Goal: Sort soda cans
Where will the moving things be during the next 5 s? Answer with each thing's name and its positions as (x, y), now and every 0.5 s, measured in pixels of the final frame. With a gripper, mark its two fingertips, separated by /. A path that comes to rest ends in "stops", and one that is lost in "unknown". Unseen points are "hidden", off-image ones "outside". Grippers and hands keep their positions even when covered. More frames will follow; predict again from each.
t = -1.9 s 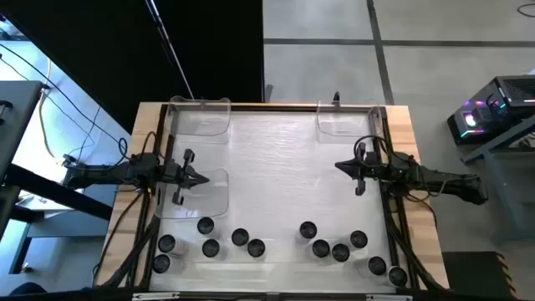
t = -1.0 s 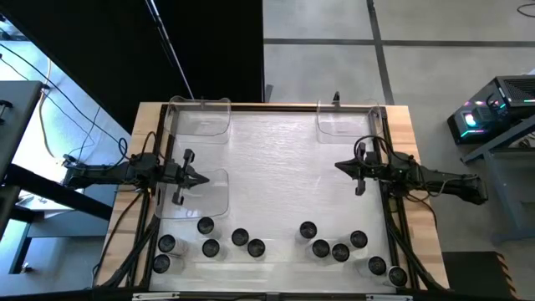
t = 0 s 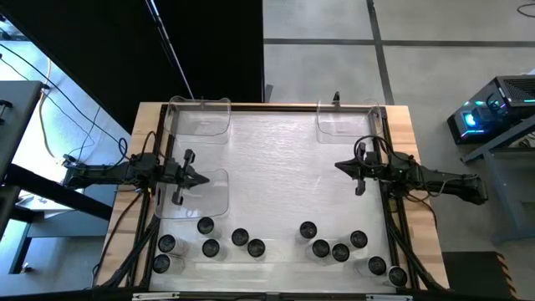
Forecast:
robot's left gripper: (209, 180)/(209, 180) (182, 170)/(182, 170) (217, 172)/(215, 180) (194, 181)/(194, 195) (176, 192)/(179, 203) (193, 196)/(191, 212) (201, 208)/(192, 224) (204, 210)/(196, 227) (207, 211)/(199, 229) stops

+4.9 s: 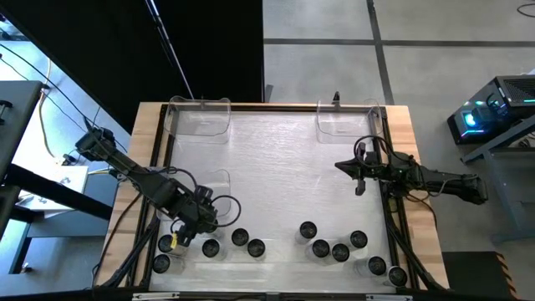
soda can with dark top: (211, 227) (214, 227) (217, 227) (217, 227) (222, 227) (229, 210) (232, 188) (231, 182) (231, 188) (230, 199) (233, 201)
clear plastic bin: (196, 194) (196, 194) (196, 194) (196, 194) (196, 194) (196, 192) (198, 187) (201, 186) (205, 189) (210, 192) (211, 193)
robot's left gripper: (208, 212)/(201, 229) (215, 213)/(206, 232) (222, 216)/(211, 235) (221, 217)/(213, 234) (225, 219)/(219, 234) (229, 199)/(225, 215) (231, 172)/(230, 188) (214, 155)/(219, 170) (228, 182)/(229, 197) (231, 189)/(230, 204) (232, 194)/(231, 209)

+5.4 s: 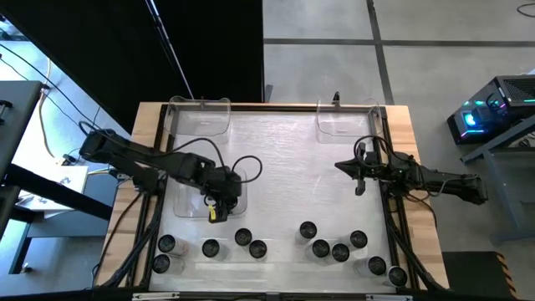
robot's left gripper: (233, 194)/(231, 212) (217, 179)/(216, 200) (170, 198)/(183, 212) (159, 226)/(178, 230) (157, 225)/(175, 230) (157, 226)/(175, 233) (160, 241)/(178, 247) (156, 241)/(174, 248) (159, 237)/(177, 246) (163, 239)/(177, 246) (164, 232)/(176, 238)

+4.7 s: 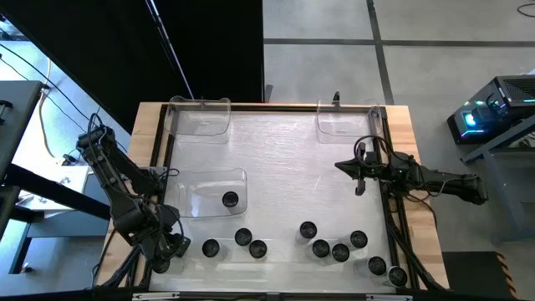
white and red soda can: (172, 245) (178, 229) (189, 195) (200, 169) (216, 176) (230, 178) stops
robot's left gripper: (164, 238)/(177, 245) (164, 221)/(176, 227) (176, 177)/(186, 181) (184, 160)/(195, 167) (206, 161)/(212, 173) (222, 163)/(228, 175) (226, 165)/(233, 178) (229, 167)/(236, 180) (229, 161)/(236, 174) (228, 158)/(235, 172) (220, 150)/(228, 164)

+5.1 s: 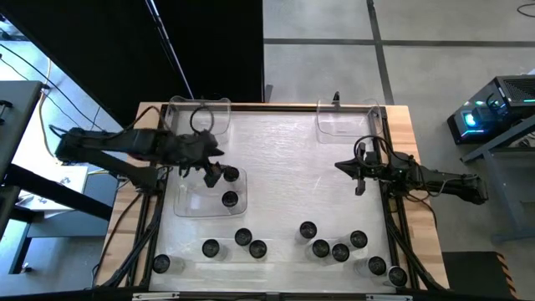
robot's left gripper: (225, 153)/(232, 167) (235, 149)/(238, 166) (233, 154)/(236, 171) (230, 145)/(234, 163) (229, 139)/(235, 156) (233, 152)/(236, 170) (233, 160)/(235, 178) stops
robot's right gripper: (335, 164)/(335, 164) (335, 164)/(335, 164) (335, 163)/(335, 163) (359, 135)/(359, 135) (336, 168)/(334, 163) (305, 212)/(305, 199) (296, 267)/(301, 250) (313, 262)/(321, 243) (313, 249)/(322, 231) stops

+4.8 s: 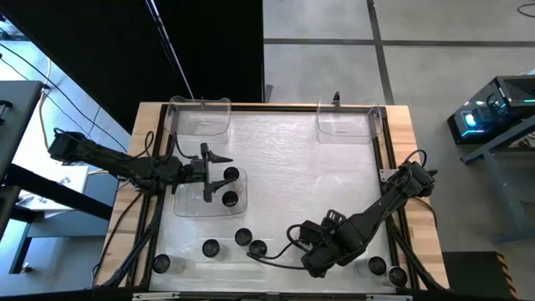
soda can with dark top: hidden hidden hidden hidden hidden hidden (288, 189) (313, 112) (337, 100) (336, 105) (330, 109)
robot's right gripper: (314, 252)/(322, 233) (313, 251)/(320, 232) (314, 255)/(321, 234) (316, 261)/(321, 240) (318, 261)/(321, 246) (306, 275)/(308, 258) (296, 191)/(305, 179) (309, 105)/(320, 97) (339, 93)/(351, 88) (343, 110)/(353, 104) (330, 111)/(340, 105)

